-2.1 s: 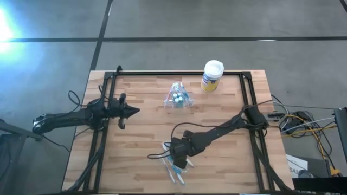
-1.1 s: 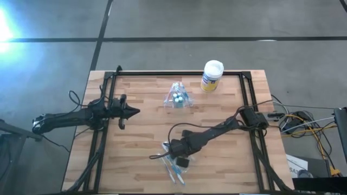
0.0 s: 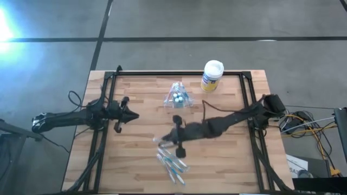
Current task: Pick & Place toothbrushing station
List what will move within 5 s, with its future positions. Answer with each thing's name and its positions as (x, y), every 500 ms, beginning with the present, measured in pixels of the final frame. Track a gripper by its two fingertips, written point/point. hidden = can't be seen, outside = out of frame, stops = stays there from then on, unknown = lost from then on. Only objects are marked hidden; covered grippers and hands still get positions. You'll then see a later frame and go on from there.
purple wrapped toothbrush: (165, 143) (153, 130) (148, 124) (142, 118) (141, 117) (142, 118) (144, 117) (146, 116) (149, 116) (154, 109) (160, 103)
robot's left gripper: (140, 116)/(139, 117) (141, 115)/(139, 122) (143, 116)/(141, 123) (143, 116)/(141, 123) (144, 115)/(142, 122) (144, 117)/(143, 120) (143, 118)/(143, 119) (143, 121)/(143, 122) (153, 115)/(153, 116) (169, 96)/(169, 97) (173, 93)/(173, 94)
robot's right gripper: (162, 139)/(162, 139) (152, 126)/(152, 126) (140, 120)/(140, 119) (141, 116)/(141, 116) (140, 115)/(140, 115) (140, 115)/(140, 115) (142, 116)/(142, 115) (162, 122)/(162, 118) (195, 124)/(195, 123) (199, 125)/(199, 125) (199, 125)/(199, 125)

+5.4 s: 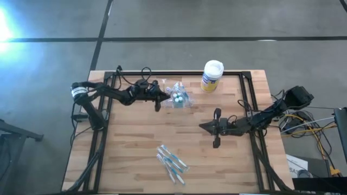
robot's left gripper: (171, 94)/(172, 95) (171, 94)/(171, 96) (167, 88)/(169, 94) (149, 83)/(151, 89) (138, 106)/(138, 107) (138, 113)/(138, 114) stops
robot's right gripper: (199, 125)/(199, 125) (199, 126)/(199, 126) (199, 126)/(199, 126) (199, 126)/(199, 126) (199, 127)/(199, 127) (191, 135)/(191, 135) (177, 144)/(177, 143) (169, 156)/(169, 152) (170, 157)/(172, 151) (174, 154)/(177, 149) (175, 151)/(177, 146)

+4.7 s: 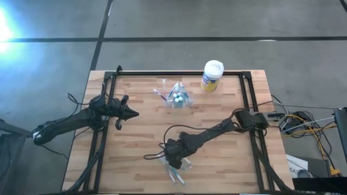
blue wrapped toothbrush: (178, 154) (179, 152) (180, 150) (181, 149) (183, 143) (186, 135) (208, 126) (219, 118) (222, 109) (215, 101) (200, 92)
robot's right gripper: (175, 152)/(177, 148) (175, 151)/(176, 146) (176, 148)/(178, 142) (178, 147)/(180, 144) (178, 141)/(178, 141) (186, 136)/(186, 136) (208, 125)/(208, 125) (220, 121)/(220, 121) (224, 112)/(224, 112) (218, 101)/(218, 101) (200, 90)/(200, 90)

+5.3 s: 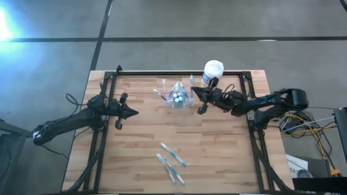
blue wrapped toothbrush: (191, 87) (188, 88) (185, 90) stops
robot's right gripper: (193, 87)/(193, 87) (188, 88)/(188, 88) (187, 90)/(187, 90) (186, 94)/(186, 94) (185, 96)/(186, 94) (191, 103)/(192, 99) (205, 109)/(205, 108) (216, 112)/(216, 112) (217, 113)/(216, 113) stops

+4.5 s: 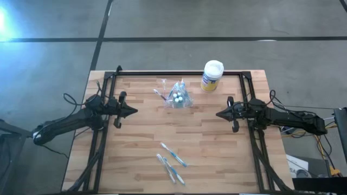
blue wrapped toothbrush: (174, 154) (174, 154) (174, 154) (174, 154) (174, 154) (174, 154) (174, 154) (174, 154) (178, 153) (174, 150) (182, 144)
robot's right gripper: (216, 115)/(216, 115) (216, 116)/(216, 115) (215, 111)/(215, 111) (203, 113)/(203, 113) (183, 131)/(183, 131) (170, 148)/(171, 144) (169, 153)/(172, 146) (170, 156)/(173, 149) (172, 152)/(173, 151) (170, 151)/(170, 151) (173, 149)/(173, 148)

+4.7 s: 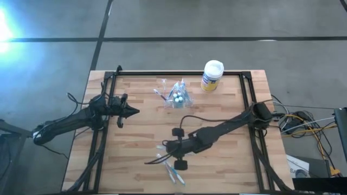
blue wrapped toothbrush: (172, 150) (188, 140) (203, 130) (209, 128) (214, 126) (217, 125) (216, 124) (213, 121) (210, 118) (195, 117) (166, 117)
robot's left gripper: (140, 111)/(140, 112) (140, 112)/(140, 112) (140, 113)/(139, 113) (139, 113)/(139, 113) (139, 113)/(139, 113) (139, 113)/(139, 113) (139, 113)/(139, 113) (139, 111)/(139, 112) (139, 110)/(138, 111) (135, 103)/(134, 108) (138, 102)/(136, 111)
robot's right gripper: (169, 152)/(169, 152) (179, 145)/(179, 144) (201, 132)/(201, 131) (213, 127)/(213, 126) (218, 124)/(217, 124) (217, 125)/(217, 124) (217, 125)/(217, 124) (216, 123)/(216, 122) (216, 119)/(216, 118) (194, 119)/(194, 119) (162, 116)/(162, 115)

